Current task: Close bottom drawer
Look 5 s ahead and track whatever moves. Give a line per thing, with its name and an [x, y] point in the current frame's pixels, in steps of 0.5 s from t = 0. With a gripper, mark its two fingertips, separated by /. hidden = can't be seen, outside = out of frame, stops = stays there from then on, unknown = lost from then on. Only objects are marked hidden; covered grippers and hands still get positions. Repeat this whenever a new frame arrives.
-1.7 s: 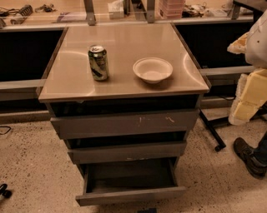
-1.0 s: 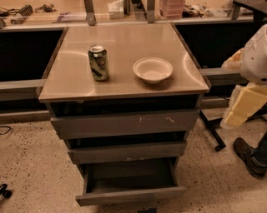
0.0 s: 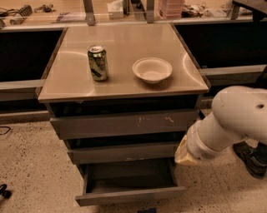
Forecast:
robot gripper with yellow fingers: [176, 155]/[176, 161] [176, 158]/[176, 164] [176, 172]/[177, 177] [176, 188]/[177, 193] [173, 197]/[173, 202] [172, 198]/[173, 203] [170, 199]/[170, 203] [165, 199]/[166, 203] [160, 204]/[161, 208] [157, 208]/[158, 211] [156, 207]/[157, 210]

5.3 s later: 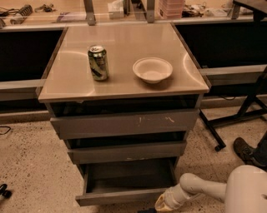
grey drawer: [131, 183] [130, 182] [130, 180] [130, 177] [129, 173] [129, 171] [129, 168] [128, 167] stops
robot gripper with yellow fingers: [156, 206]/[157, 209] [153, 200]/[154, 204] [152, 195]/[153, 199] [152, 190]/[153, 194] [152, 184]/[153, 188] [151, 180]/[152, 183] [151, 175]/[151, 178] [151, 172]/[151, 176] [150, 172]/[151, 176] [150, 171]/[150, 175] [152, 177]/[153, 181]

